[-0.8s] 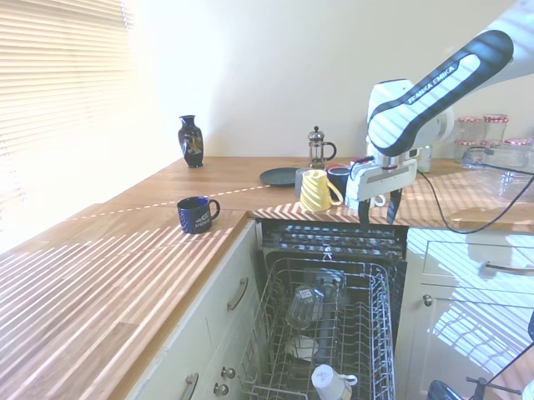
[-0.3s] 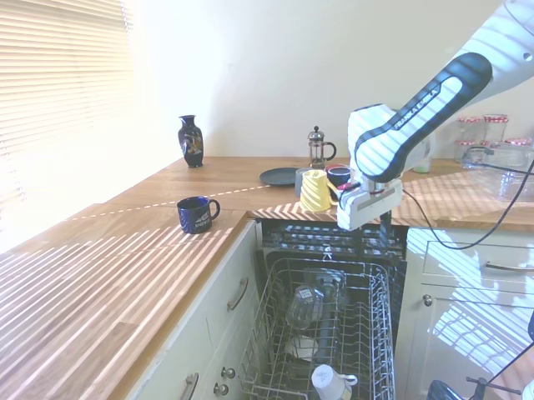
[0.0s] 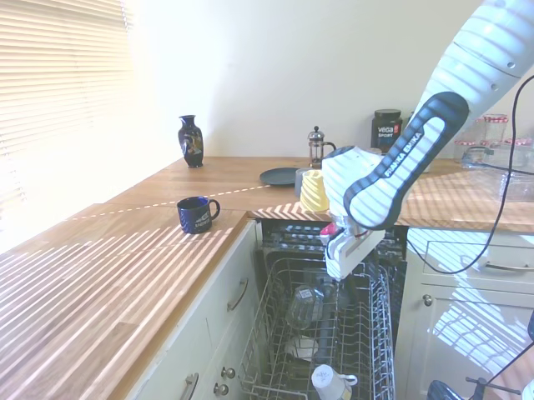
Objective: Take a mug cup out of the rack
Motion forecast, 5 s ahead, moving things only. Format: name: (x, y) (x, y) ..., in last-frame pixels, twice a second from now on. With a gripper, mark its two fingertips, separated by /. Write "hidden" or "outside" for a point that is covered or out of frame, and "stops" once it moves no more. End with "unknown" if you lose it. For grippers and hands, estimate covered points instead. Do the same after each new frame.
white patterned mug: (332, 386) (332, 386) (332, 386) (332, 386) (329, 386) (323, 388) (316, 383) (303, 352) (311, 288) (335, 228) (342, 213)
gripper: (373, 280)/(356, 299) (372, 329)/(366, 354) (346, 356)/(346, 383) (342, 363)/(346, 389) (342, 362)/(345, 388) (341, 370)/(343, 384) (335, 389)/(335, 392) (325, 358)/(325, 359) (327, 302)/(327, 303) (350, 244)/(349, 244) (357, 216)/(357, 216)

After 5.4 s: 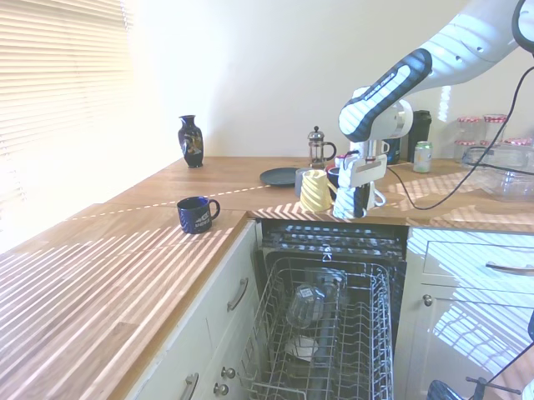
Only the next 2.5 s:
white patterned mug: (348, 201) (348, 198) (341, 198) (338, 195) stops
yellow mug: (317, 190) (316, 190) (314, 189) (310, 189) stops
gripper: (360, 215)/(360, 215) (359, 208)/(359, 208) (353, 210)/(353, 211) (349, 208)/(349, 208) (346, 205)/(345, 205) (345, 203)/(340, 205)

